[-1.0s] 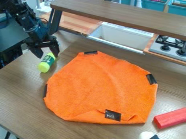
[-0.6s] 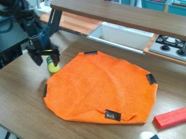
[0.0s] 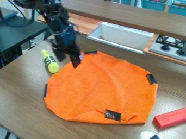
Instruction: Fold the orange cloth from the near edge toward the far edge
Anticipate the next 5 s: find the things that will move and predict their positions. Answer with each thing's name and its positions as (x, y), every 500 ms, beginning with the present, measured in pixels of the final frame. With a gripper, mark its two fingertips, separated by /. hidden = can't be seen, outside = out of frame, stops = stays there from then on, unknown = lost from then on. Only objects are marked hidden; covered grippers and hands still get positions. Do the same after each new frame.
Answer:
orange cloth: (101, 90) (101, 90) (101, 90) (101, 90) (101, 90) (101, 90) (101, 90) (101, 92) (99, 93) (96, 87) (92, 83)
robot gripper: (61, 61)/(76, 68) (86, 67)/(93, 74) (103, 75)/(103, 84) (119, 89)/(112, 100) (121, 102)/(116, 114) (118, 106)/(113, 120) (115, 111)/(109, 124) (110, 121)/(107, 127) (105, 119)/(103, 123) (95, 93)/(94, 96) (87, 74)/(85, 77)

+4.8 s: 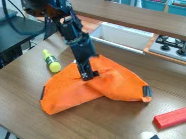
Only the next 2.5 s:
orange cloth: (93, 84) (91, 81) (91, 74) (90, 67) (88, 64) (86, 62)
robot gripper: (89, 77)/(87, 80) (84, 68)/(83, 71) (84, 57)/(82, 60) (83, 47)/(82, 50) (83, 45)/(82, 48) (83, 44)/(81, 47)

